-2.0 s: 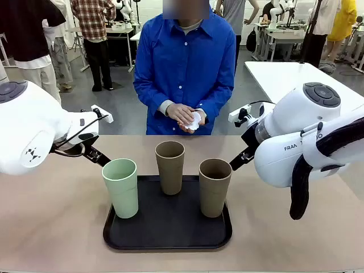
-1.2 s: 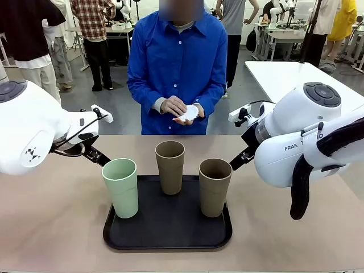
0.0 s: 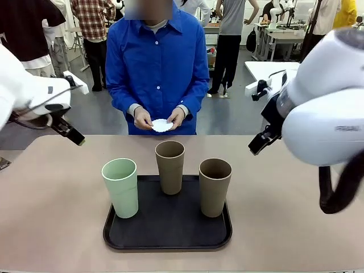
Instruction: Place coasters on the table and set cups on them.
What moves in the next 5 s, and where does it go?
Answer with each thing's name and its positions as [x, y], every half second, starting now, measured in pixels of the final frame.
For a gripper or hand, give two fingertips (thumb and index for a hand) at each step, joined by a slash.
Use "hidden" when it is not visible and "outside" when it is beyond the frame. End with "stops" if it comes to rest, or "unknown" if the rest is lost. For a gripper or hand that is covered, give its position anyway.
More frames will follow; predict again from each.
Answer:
white paper coaster: [162, 125] [168, 123] [167, 123] [166, 123] [166, 122] [166, 121] [166, 119] [137, 130] [90, 149] [61, 161] [61, 163]
white paper coaster: [162, 126] [169, 123] [168, 123] [167, 124] [167, 123] [168, 122] [170, 120] [174, 117] [177, 114] [176, 113] [167, 114]
hand on the left: [152, 125]/[151, 129] [158, 121]/[158, 124] [157, 121]/[156, 125] [157, 122]/[155, 125] [157, 121]/[154, 125] [157, 120]/[155, 124] [155, 118]/[157, 122] [127, 127]/[128, 130] [83, 144]/[79, 144] [79, 145]/[74, 145] [136, 123]/[134, 126]
hand on the right: [168, 121]/[171, 129] [175, 120]/[178, 125] [175, 120]/[178, 125] [175, 121]/[178, 125] [175, 119]/[177, 125] [175, 118]/[178, 124] [176, 117]/[178, 121] [179, 114]/[178, 119] [183, 113]/[178, 117] [181, 112]/[176, 116] [172, 113]/[168, 117]
robot's left gripper: [81, 142]/[61, 127] [65, 151]/[43, 136] [62, 141]/[46, 142] [23, 133]/[23, 156] [8, 127]/[8, 153] [15, 128]/[13, 152] stops
robot's right gripper: [276, 137]/[255, 151] [293, 146]/[270, 162] [291, 138]/[274, 136] [329, 146]/[335, 121] [344, 166]/[350, 137] [348, 168]/[353, 140] stops

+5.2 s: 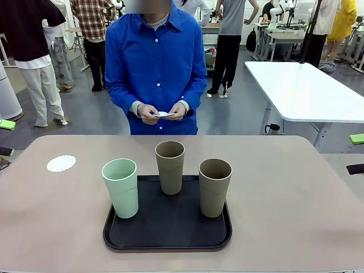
white paper coaster: [163, 114] [162, 116] [166, 117] [171, 118] stops
hand on the left: [159, 114]/[158, 118] [156, 115]/[155, 120] [160, 117]/[159, 122] [165, 117]/[163, 122] stops
hand on the right: [169, 113]/[166, 118] [167, 114]/[168, 119] [173, 115]/[174, 120] [179, 116]/[179, 121] stops
robot's left gripper: [14, 128]/[12, 153] [14, 128]/[12, 153] [33, 131]/[32, 137] [44, 169]/[52, 154] [47, 173]/[55, 156] [60, 184]/[79, 162] [70, 178]/[87, 157] [78, 184]/[91, 165] [77, 185]/[91, 166] [83, 187]/[97, 167] [91, 187]/[104, 169]

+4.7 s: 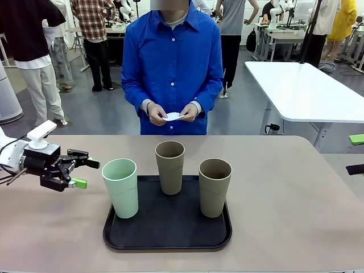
light green cup: [121, 187] [121, 187] [121, 187] [121, 187] [122, 187] [123, 188] [124, 188] [117, 164] [110, 139] [104, 123] [88, 122]
robot's left gripper: [86, 185]/[99, 166] [94, 191]/[107, 172] [100, 196]/[114, 176] [105, 199]/[119, 179] [112, 203]/[126, 183] [118, 207]/[133, 187] [129, 206]/[139, 193] [131, 205]/[138, 195] [121, 175]/[132, 158] [111, 142]/[122, 125] [91, 135]/[100, 121]

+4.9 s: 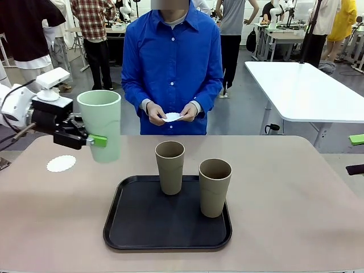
light green cup: [101, 126] [33, 107] [9, 101] [17, 105] [25, 108] [32, 110] [37, 114] [46, 124] [50, 133] [53, 139] [54, 144]
robot's left gripper: [103, 140]/[112, 125] [43, 120]/[47, 109] [19, 112]/[21, 102] [20, 114]/[23, 104] [42, 119]/[42, 111] [47, 119]/[44, 111] [49, 122]/[47, 114] [59, 133]/[57, 126] [61, 142]/[59, 134] [63, 148]/[62, 140] [63, 153]/[63, 144]

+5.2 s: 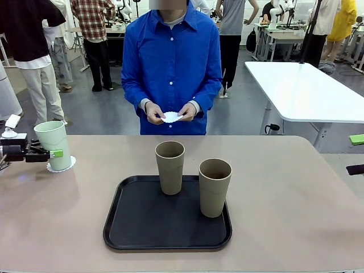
robot's left gripper: [62, 154]/[63, 144] [61, 155]/[62, 144] [60, 155]/[61, 144] [60, 155]/[61, 144] [59, 158]/[61, 146] [59, 159]/[61, 147] [57, 159]/[60, 147] [54, 160]/[57, 148] [44, 164]/[48, 151] [24, 160]/[24, 148] [12, 147]/[8, 133]

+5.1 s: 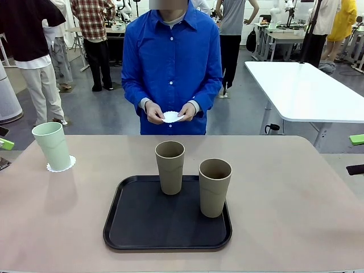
robot's left gripper: [12, 147]/[8, 134] [15, 151]/[12, 134] [13, 152]/[10, 136] [14, 152]/[11, 136] [18, 163]/[4, 152] [15, 177]/outside [13, 153]/outside outside outside outside outside

